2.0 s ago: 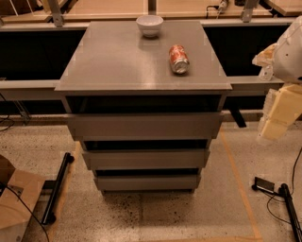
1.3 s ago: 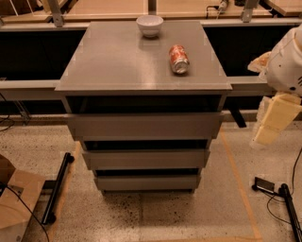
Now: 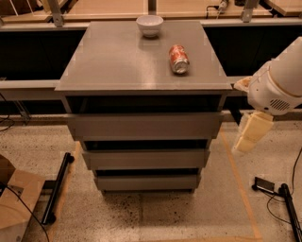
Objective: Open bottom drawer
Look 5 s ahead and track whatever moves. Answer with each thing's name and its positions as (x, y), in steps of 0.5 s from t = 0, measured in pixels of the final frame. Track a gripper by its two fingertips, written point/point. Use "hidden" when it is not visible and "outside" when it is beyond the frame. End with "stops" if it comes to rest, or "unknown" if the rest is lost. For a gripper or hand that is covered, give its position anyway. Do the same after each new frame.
robot gripper with yellow fingers: (235, 86)/(237, 153) (227, 95)/(230, 160) (211, 111)/(215, 172) (200, 122)/(201, 180) (192, 130)/(190, 183) (189, 135)/(187, 186) (180, 143)/(181, 190) (176, 153)/(176, 197) (172, 163)/(171, 204) (171, 165)/(170, 205) (173, 168)/(171, 206)

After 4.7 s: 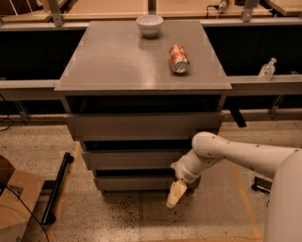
robot gripper with yellow fingers: (171, 166)/(169, 206) (174, 169)/(172, 206) (177, 173)/(174, 206) (177, 174)/(173, 207) (177, 176)/(173, 207) (179, 176)/(173, 207) (180, 174)/(173, 204) (180, 172)/(174, 201) stops

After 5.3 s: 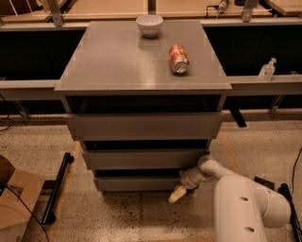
grey wooden drawer: (147, 181) (147, 182) (147, 187) (147, 190) (147, 192) (147, 194) stops
robot gripper with yellow fingers: (179, 173)/(171, 201) (177, 174)/(169, 196) (171, 185)/(169, 192) (171, 191)/(171, 197) (175, 193)/(176, 196) (178, 202)/(179, 206) (176, 215)/(177, 218) (177, 208)/(174, 218) (179, 200)/(172, 220) (182, 191)/(171, 222) (182, 188)/(171, 222)

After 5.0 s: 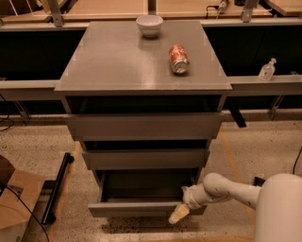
grey wooden drawer: (147, 195) (147, 195) (147, 196) (148, 198) (148, 200) (148, 203) (148, 206) stops
robot gripper with yellow fingers: (182, 188)/(171, 222) (181, 187)/(171, 219) (182, 192)/(173, 220) (182, 200)/(175, 222) (183, 207)/(176, 225) (184, 215)/(179, 229) (186, 219)/(181, 232) (185, 220)/(180, 234) (184, 222)/(178, 239) (190, 213)/(180, 240) (191, 206)/(180, 240)

